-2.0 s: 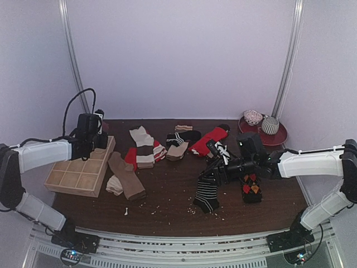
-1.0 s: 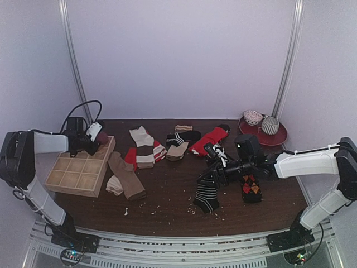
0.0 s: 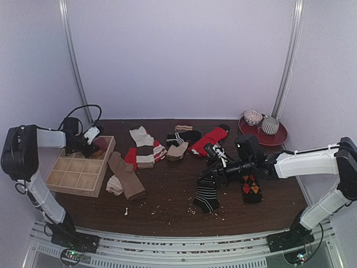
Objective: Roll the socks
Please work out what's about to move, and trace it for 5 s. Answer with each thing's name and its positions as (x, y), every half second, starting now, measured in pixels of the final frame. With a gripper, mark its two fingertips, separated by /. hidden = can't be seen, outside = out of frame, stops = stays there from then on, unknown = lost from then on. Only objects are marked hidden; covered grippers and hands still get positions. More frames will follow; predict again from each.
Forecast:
rolled maroon socks: (99, 147) (99, 149) (101, 147) (103, 146) (96, 137) (99, 153) (101, 156) (102, 153) stops
wooden compartment tray: (81, 166) (81, 166) (83, 163) (84, 162) (84, 162) (84, 162) (85, 161) (86, 157) (86, 155) stops
left gripper: (95, 153)/(96, 148) (94, 155)/(95, 150) (96, 153)/(98, 148) (98, 152)/(100, 147) (90, 145)/(92, 140) (92, 160)/(95, 155) (95, 164)/(99, 159) (97, 161)/(100, 156) stops

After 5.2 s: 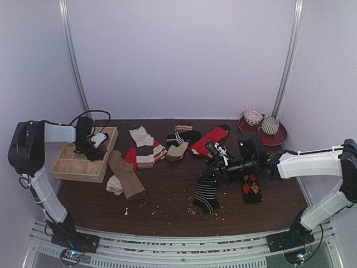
left gripper: (96, 160)/(99, 155) (95, 160)/(97, 155) (91, 158)/(94, 153) (91, 157)/(94, 152) (95, 158)/(98, 153) (98, 157)/(100, 152) (98, 156)/(101, 151) (97, 157)/(102, 149) (96, 157)/(101, 148) (93, 155)/(99, 146) (93, 152)/(99, 145)

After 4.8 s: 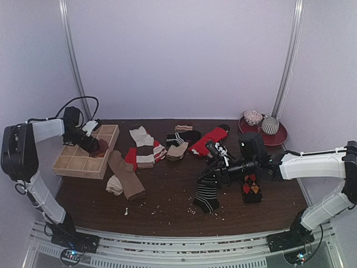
left gripper: (93, 152)/(99, 145) (94, 151)/(100, 145) (101, 155)/(105, 147) (101, 154)/(106, 147) (98, 148)/(104, 140) (98, 139)/(104, 129) (97, 129)/(103, 116) (110, 141)/(118, 126) (135, 172)/(149, 157) (142, 181)/(157, 166) (142, 182)/(157, 167)
right gripper: (198, 179)/(212, 185) (198, 179)/(212, 185) (197, 179)/(212, 185) (197, 179)/(212, 185) (197, 179)/(212, 185) (197, 180)/(212, 186) (199, 175)/(214, 182) (203, 183)/(216, 187) (207, 207)/(216, 203) (204, 216)/(212, 208) (201, 217)/(207, 209)

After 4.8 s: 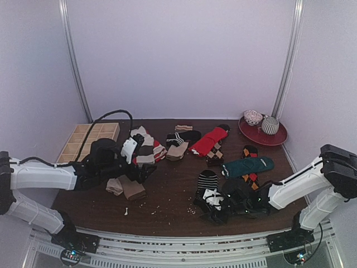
black socks with thin white stripes: (207, 192) (206, 192) (202, 195) (196, 200) (196, 203) (198, 203) (199, 203) (196, 204) (193, 205) (191, 207) (189, 208)
left gripper: (142, 181)/(157, 166) (142, 183)/(157, 168) (145, 192)/(160, 180) (156, 213)/(174, 206) (171, 223)/(188, 219) (186, 224)/(194, 218) (193, 223)/(196, 215) (192, 222)/(196, 217) (188, 223)/(192, 220) (185, 226)/(191, 223) (184, 226)/(189, 223)
right gripper: (201, 217)/(208, 209) (201, 214)/(206, 208) (199, 211)/(204, 208) (197, 217)/(202, 217) (197, 219)/(204, 221) (199, 219)/(205, 220) (199, 219)/(206, 220) (199, 209)/(207, 212) (199, 202)/(205, 203) (198, 225)/(198, 213) (198, 232)/(196, 219)

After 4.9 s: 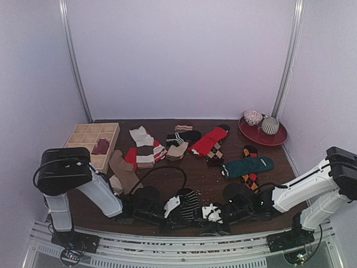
left gripper: (185, 226)/(190, 223) (182, 227)/(187, 223) (160, 227)/(172, 222) (152, 234)/(169, 226) (184, 226)/(189, 218) (183, 224)/(188, 218) (180, 224)/(185, 219) (176, 224)/(181, 219) (172, 224)/(178, 219) stops
right gripper: (199, 234)/(196, 220) (196, 224)/(196, 217) (188, 224)/(193, 222) (186, 221)/(192, 223) (187, 221)/(192, 223) (187, 221)/(193, 223) (188, 223)/(191, 222) (189, 226)/(189, 221) (190, 228)/(186, 219) stops

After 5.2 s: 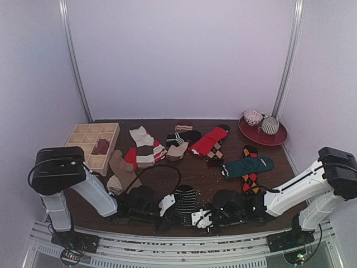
left gripper: (172, 224)/(178, 219) (172, 225)/(179, 222) (158, 229)/(171, 221) (169, 225)/(178, 218) (181, 222)/(187, 216) (180, 223)/(187, 216) (179, 223)/(187, 217) (178, 225)/(186, 221) (175, 225)/(181, 220) (176, 225)/(182, 220) (158, 232)/(174, 224)
right gripper: (192, 228)/(186, 221) (186, 224)/(182, 217) (182, 221)/(185, 217) (184, 218)/(188, 218) (185, 216)/(191, 218) (190, 210)/(194, 214) (194, 204)/(198, 210) (194, 214)/(197, 205) (190, 227)/(186, 219) (189, 227)/(184, 220) (191, 220)/(195, 217)

